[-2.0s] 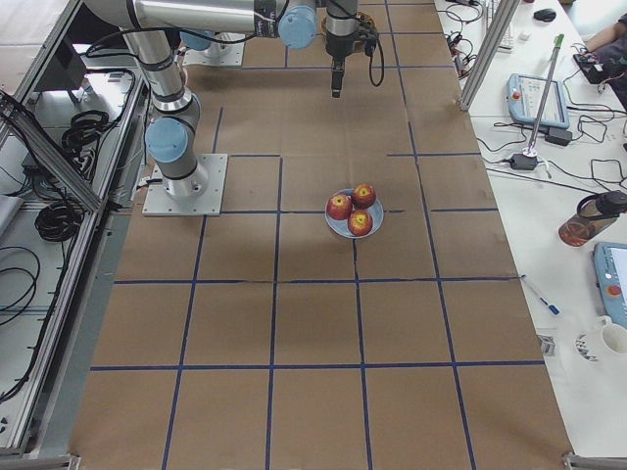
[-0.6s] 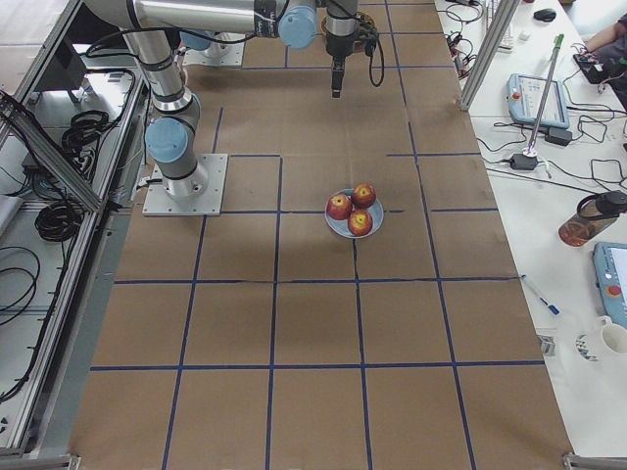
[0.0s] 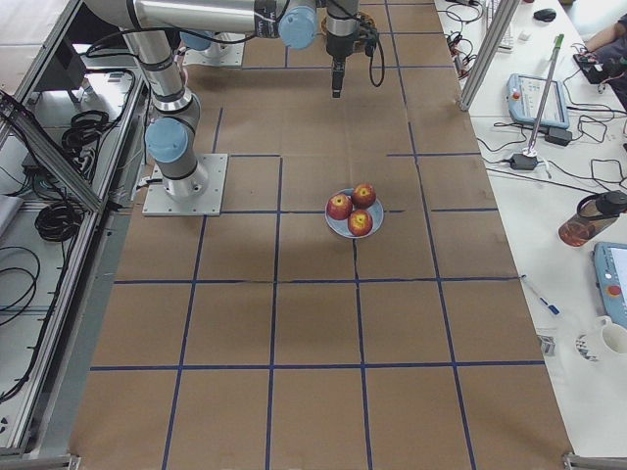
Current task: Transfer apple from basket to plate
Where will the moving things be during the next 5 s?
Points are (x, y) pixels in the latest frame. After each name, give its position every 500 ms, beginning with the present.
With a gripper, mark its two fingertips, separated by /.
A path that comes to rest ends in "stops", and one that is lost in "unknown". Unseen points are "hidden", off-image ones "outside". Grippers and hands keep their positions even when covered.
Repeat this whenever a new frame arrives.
robot's left gripper: outside outside outside/(333, 2) (351, 5)/(348, 17) (356, 13)/(353, 25) (351, 19)/(349, 30) (349, 23)/(347, 33) (347, 29)/(346, 35) (355, 27)/(355, 34) (353, 48)/(354, 56) (349, 78)/(350, 87)

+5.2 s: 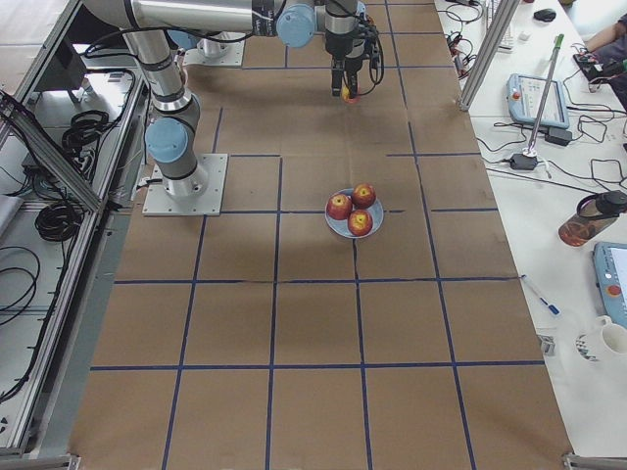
robot's left gripper: (350, 87)/(352, 95) (349, 98)/(350, 107) (348, 95)/(349, 108) (346, 65)/(347, 80) (333, 10)/(332, 25) outside outside outside outside outside outside
robot's right gripper: (338, 76)/(336, 95) (338, 76)/(336, 96) (338, 76)/(336, 96) (339, 75)/(337, 94) (339, 73)/(337, 92) (344, 67)/(343, 86) (354, 58)/(354, 75) (354, 77)/(355, 92) (355, 90)/(355, 105) (354, 96)/(355, 110) (357, 99)/(357, 107)

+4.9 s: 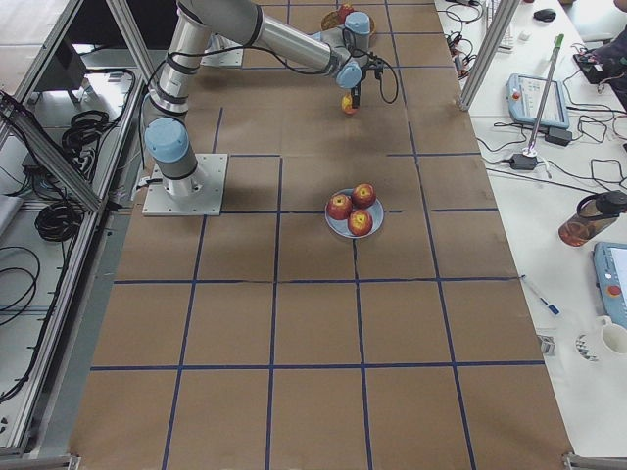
yellow-red apple: (350, 104) (354, 100) (361, 118) (367, 143) (365, 181) (362, 188) (359, 195) stops
robot's right gripper: (355, 100)/(356, 108) (363, 92)/(363, 100) (369, 103)/(371, 112) (369, 144)/(374, 155) (367, 175)/(372, 187) (363, 189)/(368, 201) (360, 189)/(365, 202) (359, 190)/(364, 203) (365, 179)/(374, 202) (371, 142)/(380, 165) (352, 91)/(355, 112)

